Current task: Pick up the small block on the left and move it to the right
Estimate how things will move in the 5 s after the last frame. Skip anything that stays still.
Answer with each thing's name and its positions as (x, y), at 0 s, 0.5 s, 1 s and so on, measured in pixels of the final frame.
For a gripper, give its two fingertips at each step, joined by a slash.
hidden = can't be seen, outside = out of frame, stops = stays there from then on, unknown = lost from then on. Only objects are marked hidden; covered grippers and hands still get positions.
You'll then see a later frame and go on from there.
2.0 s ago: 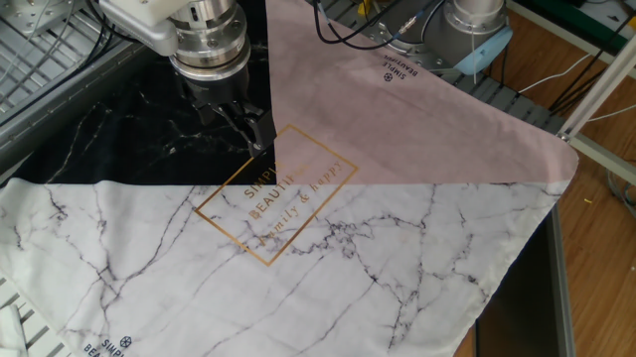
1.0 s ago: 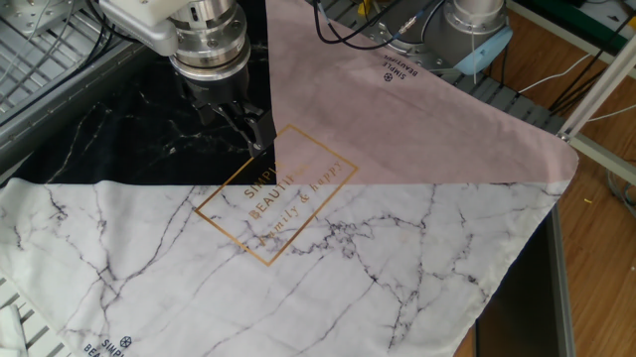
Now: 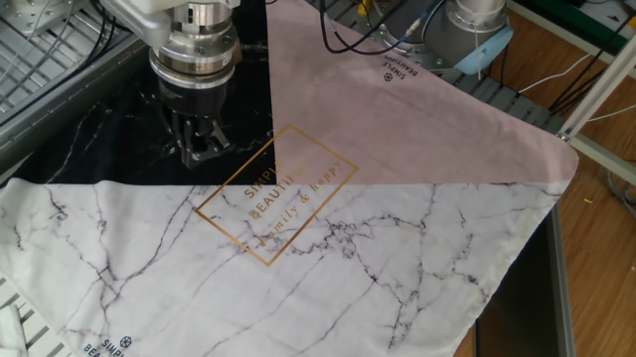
gripper: (193, 159)/(190, 157) (193, 158)/(193, 158) (196, 158)/(195, 158) (202, 155)/(201, 154) (227, 156)/(227, 155) (208, 138)/(208, 137) (200, 135)/(199, 135) (239, 149)/(239, 148) (258, 147)/(258, 147) (230, 127)/(230, 127) (212, 111)/(212, 111)

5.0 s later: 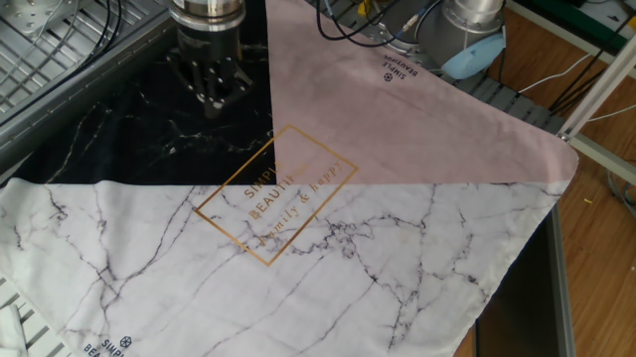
gripper: (212, 111)/(212, 111) (205, 107)/(205, 107) (208, 102)/(207, 102) (206, 98)/(205, 98) (206, 102)/(206, 101) (202, 97)/(201, 97) (189, 80)/(188, 79) (186, 74)/(186, 74) (172, 80)/(172, 79) (172, 81)/(171, 80) (170, 79)/(163, 76)

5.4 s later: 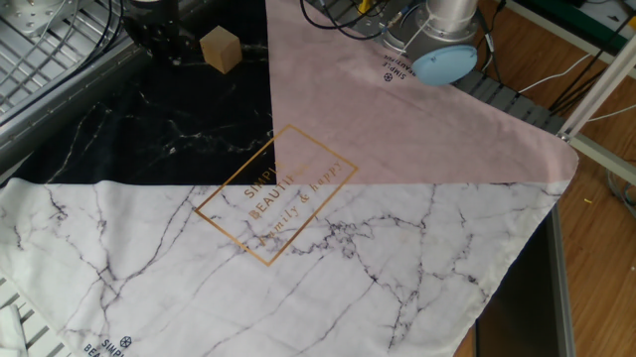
gripper: (185, 71)/(150, 58) (190, 66)/(149, 52) (192, 63)/(153, 46) (191, 66)/(154, 49) (211, 56)/(175, 40) (219, 51)/(183, 35) (220, 47)/(184, 32) (225, 45)/(190, 30) (232, 46)/(197, 31) (237, 50)/(204, 36) (237, 56)/(205, 41)

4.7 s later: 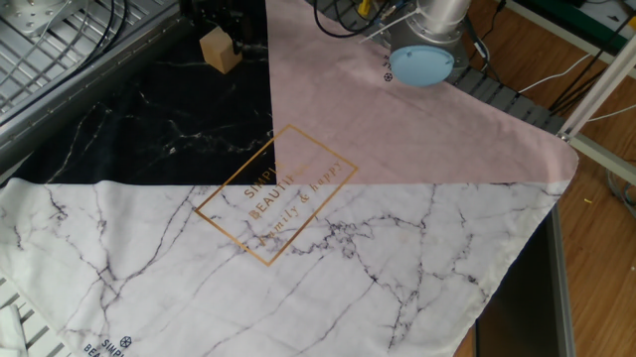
small wooden block: (221, 50) (221, 50) (221, 50) (221, 50) (223, 49) (229, 52) (237, 58) (245, 64) (243, 65) (239, 65) (231, 68)
gripper: (237, 52)/(204, 38) (237, 57)/(206, 42) (235, 61)/(207, 46) (234, 61)/(212, 48) (235, 61)/(214, 48) (236, 55)/(214, 41) (245, 58)/(223, 44) (257, 75)/(234, 59) (259, 82)/(236, 65) (253, 76)/(227, 61) (244, 79)/(216, 64)

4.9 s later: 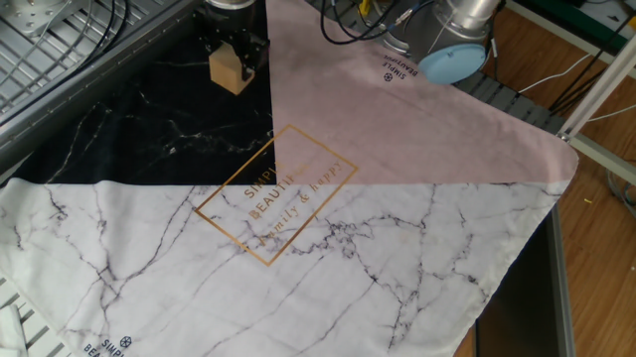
small wooden block: (232, 67) (227, 72) (229, 114) (293, 184) (396, 211) (405, 215) (415, 219) (416, 223) (412, 228) (411, 225) (409, 223)
gripper: (246, 78)/(219, 63) (242, 82)/(213, 67) (240, 102)/(210, 87) (291, 183)/(258, 164) (402, 217)/(367, 198) (435, 223)/(404, 201) (435, 227)/(405, 205) (435, 231)/(405, 209) (433, 235)/(402, 214) (431, 230)/(400, 209) (436, 229)/(399, 204)

